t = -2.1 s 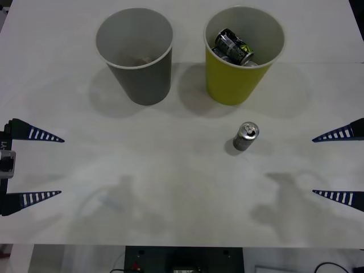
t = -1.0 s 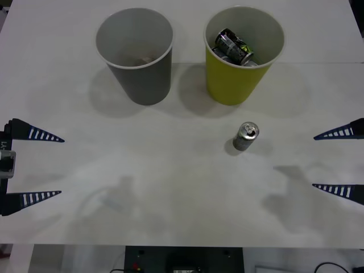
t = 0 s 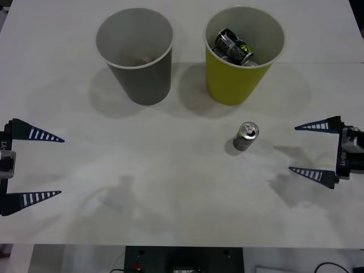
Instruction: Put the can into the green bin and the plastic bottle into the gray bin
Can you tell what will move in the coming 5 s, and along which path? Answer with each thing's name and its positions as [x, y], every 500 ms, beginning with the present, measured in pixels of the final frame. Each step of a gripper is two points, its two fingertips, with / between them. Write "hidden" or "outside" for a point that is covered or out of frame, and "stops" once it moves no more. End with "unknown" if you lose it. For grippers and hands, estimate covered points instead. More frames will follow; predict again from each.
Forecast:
black and silver drink can: [246, 136] [246, 136] [246, 136] [246, 136] [246, 136] [245, 137] [244, 137] [255, 137] [265, 138] [281, 139] [301, 126]
robot's right gripper: [290, 166]/[296, 130] [274, 161]/[281, 128] [254, 156]/[265, 125] [240, 152]/[252, 123] [231, 152]/[244, 124] [228, 148]/[238, 127] [234, 138]/[235, 135] [243, 136]/[244, 134] [254, 138]/[255, 136] [268, 140]/[269, 138] [289, 130]/[291, 128]

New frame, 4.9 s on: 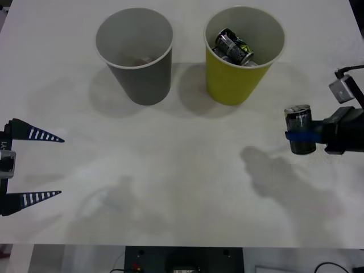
black and silver drink can: [300, 130] [308, 99] [316, 68] [299, 39] [266, 15] [253, 25] [257, 48] stops
robot's right gripper: [286, 131]/[288, 129] [306, 116]/[308, 115] [314, 80]/[316, 78] [289, 40]/[291, 39] [258, 18]/[260, 16] [238, 23]/[254, 7] [247, 28]/[270, 2] [274, 55]/[292, 23] [298, 102]/[307, 62] [316, 145]/[317, 100] [323, 170]/[321, 125]

